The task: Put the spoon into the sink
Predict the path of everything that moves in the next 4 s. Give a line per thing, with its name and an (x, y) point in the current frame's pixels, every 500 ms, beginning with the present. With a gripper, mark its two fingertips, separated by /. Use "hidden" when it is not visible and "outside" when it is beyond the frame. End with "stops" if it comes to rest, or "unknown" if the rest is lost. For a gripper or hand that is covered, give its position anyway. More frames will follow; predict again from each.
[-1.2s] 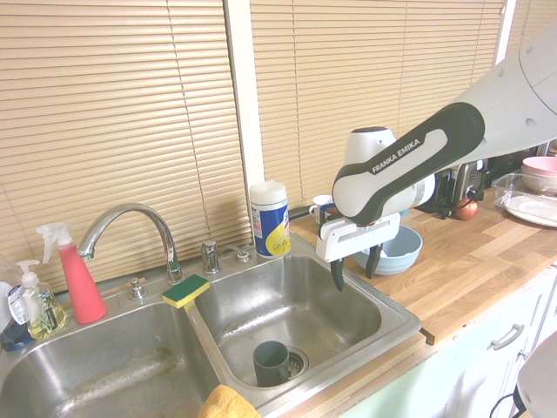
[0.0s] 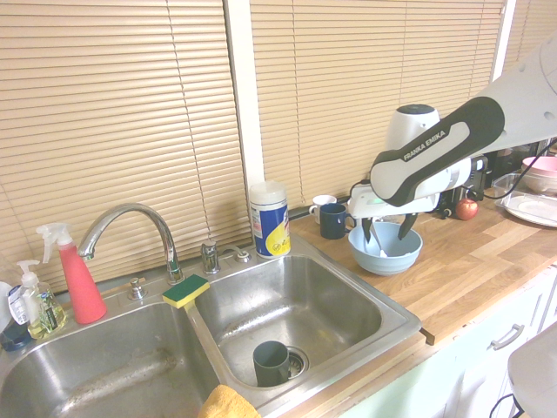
white plastic spoon: (379, 243) (379, 243) (379, 243) (379, 243) (379, 244) (377, 244) (349, 243) (322, 243) (305, 243)
robot gripper: (368, 243)/(400, 239) (369, 247)/(396, 245) (369, 252)/(392, 250) (373, 253)/(384, 252) (376, 253)/(380, 252) (374, 253)/(379, 252) (348, 252)/(352, 250) (321, 250)/(325, 248) (305, 249)/(309, 247)

